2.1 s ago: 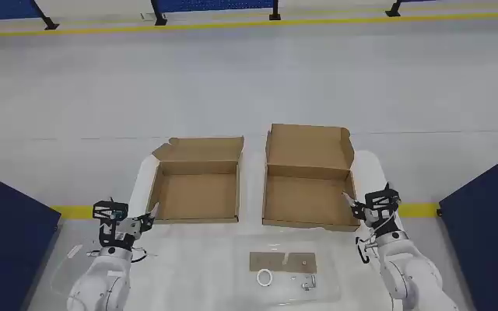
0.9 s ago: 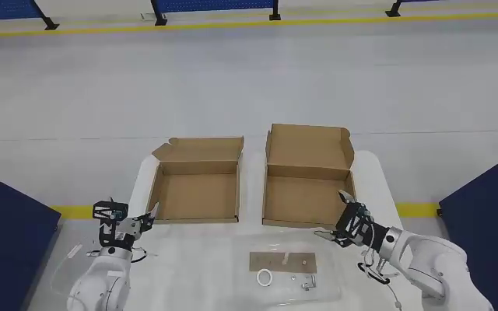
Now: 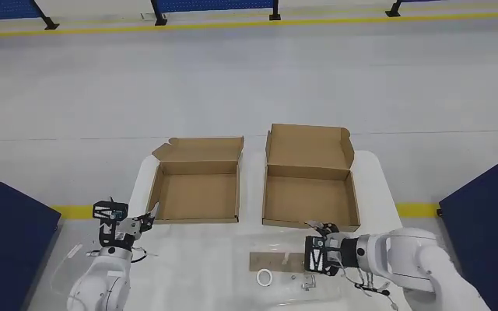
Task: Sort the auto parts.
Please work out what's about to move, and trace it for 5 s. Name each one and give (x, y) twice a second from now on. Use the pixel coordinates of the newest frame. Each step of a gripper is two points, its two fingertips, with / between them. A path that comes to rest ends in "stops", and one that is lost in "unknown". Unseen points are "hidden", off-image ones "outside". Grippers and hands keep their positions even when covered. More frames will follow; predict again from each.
robot's right gripper: (306, 276)/(309, 219) (306, 286)/(301, 231) (309, 290)/(298, 237) (308, 291)/(294, 238) (309, 286)/(295, 234) (311, 288)/(297, 237) (314, 292)/(300, 240) (314, 289)/(301, 241) (307, 275)/(302, 255) (307, 272)/(303, 257) (307, 270)/(304, 258)

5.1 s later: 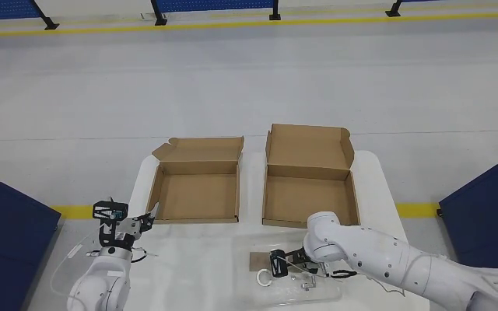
small silver nut: hidden hidden hidden hidden hidden (286, 260) (282, 261) (290, 261) (310, 261) (352, 241) (318, 236)
robot's right gripper: (306, 268)/(305, 260) (303, 264)/(303, 263) (301, 266)/(301, 265) (306, 261)/(305, 260) (299, 261)/(298, 260) (292, 258)/(292, 257) (284, 266)/(283, 265) (290, 258)/(288, 257) (318, 260)/(315, 259) (360, 240)/(357, 240) (328, 235)/(325, 235)

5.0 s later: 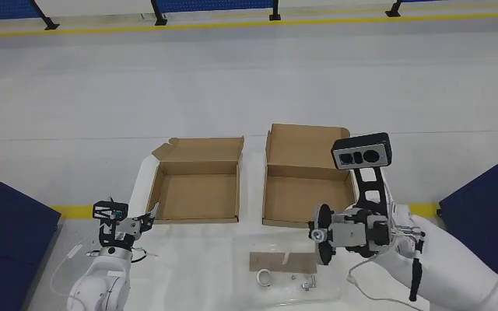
small silver nut: (318, 236) (388, 200) (381, 191) (365, 187) (362, 183) (370, 182) (357, 184) (345, 192) (338, 198) (329, 194) (330, 190)
robot's right gripper: (328, 235)/(325, 235) (393, 202)/(390, 203) (405, 193)/(401, 193) (378, 191)/(375, 191) (357, 188)/(354, 188) (377, 185)/(374, 185) (374, 183)/(371, 183) (346, 189)/(344, 189) (346, 203)/(345, 203) (331, 197)/(332, 196) (333, 194)/(334, 193)

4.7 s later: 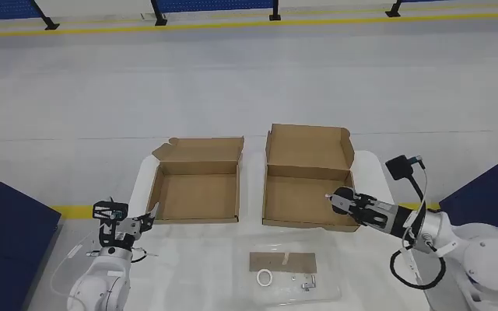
small silver nut: (328, 196) (332, 186) (319, 192) hidden hidden hidden (327, 200) (327, 200) hidden hidden hidden
robot's right gripper: (330, 197)/(330, 197) (333, 187)/(334, 187) (320, 192)/(321, 192) (334, 196)/(335, 196) (330, 196)/(331, 196) (327, 199)/(328, 199) (319, 199)/(333, 197) (304, 195)/(341, 186) (297, 196)/(332, 179) (302, 219)/(332, 188) (297, 250)/(311, 204)

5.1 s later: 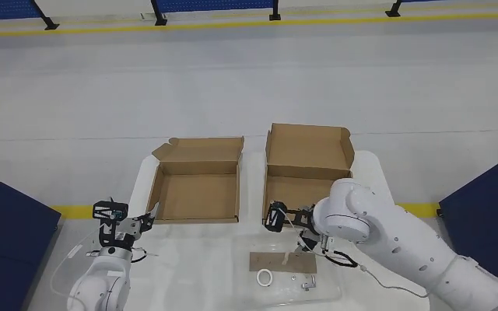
robot's right gripper: (297, 257)/(307, 209) (297, 274)/(303, 223) (307, 288)/(306, 236) (308, 298)/(303, 245) (308, 302)/(302, 251) (308, 304)/(303, 255) (306, 292)/(304, 271) (305, 283)/(305, 282) (305, 278)/(305, 277) (303, 271)/(303, 270) (304, 287)/(303, 257)

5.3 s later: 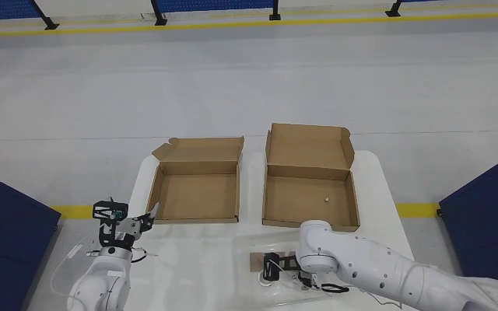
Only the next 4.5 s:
L-shaped metal part: (308, 284) hidden hidden hidden hidden hidden hidden (293, 262) (292, 256) (287, 249)
robot's right gripper: (305, 293)/(303, 253) (304, 285)/(302, 260) (303, 283)/(301, 259) (302, 282)/(300, 260) (301, 272)/(301, 268) (301, 271)/(301, 267) (299, 269)/(299, 265) (291, 265)/(291, 261) (295, 257)/(295, 253) (289, 248)/(287, 244)

